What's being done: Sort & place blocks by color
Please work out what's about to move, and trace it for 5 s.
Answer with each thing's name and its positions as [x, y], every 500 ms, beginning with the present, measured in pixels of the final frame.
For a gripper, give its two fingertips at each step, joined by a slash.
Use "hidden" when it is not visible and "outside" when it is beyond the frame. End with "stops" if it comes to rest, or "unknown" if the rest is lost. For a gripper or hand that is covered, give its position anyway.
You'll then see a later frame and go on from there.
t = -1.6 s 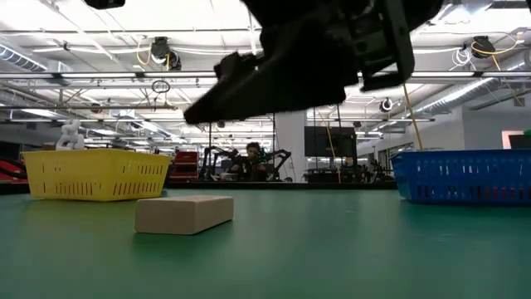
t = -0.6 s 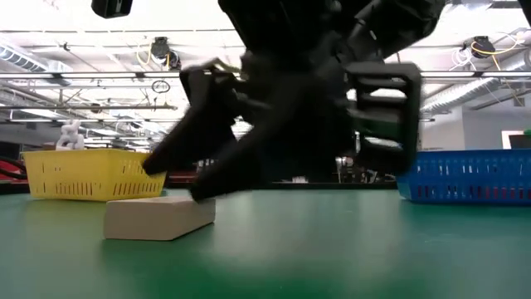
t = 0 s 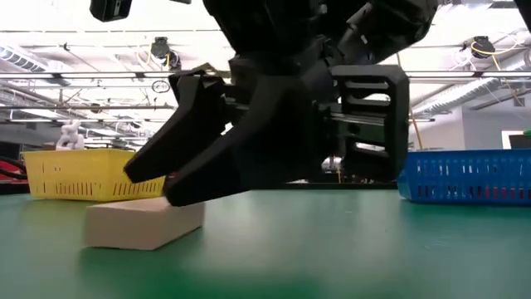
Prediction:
wooden block: [146, 223] [177, 218] [209, 214] [215, 213] [214, 216] [220, 210] [379, 106] [475, 43] hidden hidden hidden
robot's left gripper: [190, 1]/outside outside outside outside outside outside [192, 2]/outside [201, 15]/outside stops
robot's right gripper: [172, 227]/[141, 202] [181, 262]/[175, 263] [204, 204]/[202, 219] [203, 139]/[185, 156] [213, 242]/[191, 233] [221, 256]/[212, 250] [326, 138]/[316, 146] outside/[523, 92] outside outside outside

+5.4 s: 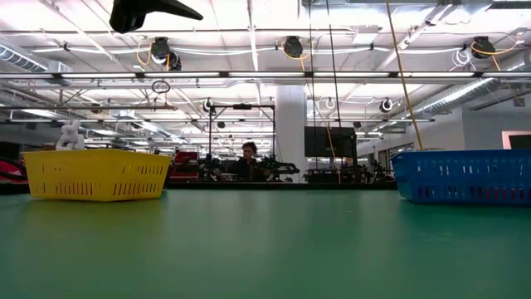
green basket: hidden hidden hidden hidden hidden hidden hidden [524, 109] [526, 129] [526, 140] [527, 141]
robot's left gripper: [203, 17]/outside [203, 17]/outside [202, 17]/outside [200, 20]/outside [197, 24]/outside [197, 25]/outside [197, 24]/outside [193, 24]/outside [192, 24]/outside [192, 23]/outside [195, 18]/outside

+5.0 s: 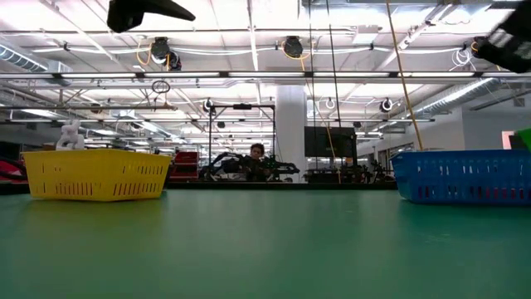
robot's left gripper: [195, 19]/outside [174, 25]/[184, 1] [123, 34]/[132, 20] [101, 24]/[109, 7] [158, 52]/[164, 32] [157, 79]/[162, 60] [155, 86]/[161, 69] stops
robot's right gripper: outside [422, 52]/[415, 64] [394, 72]/[398, 78] [391, 80]/[398, 86] [390, 79]/[397, 85] [373, 99]/[379, 106] [376, 106]/[382, 115] [383, 126]/[389, 136] [384, 131]/[391, 140] stops

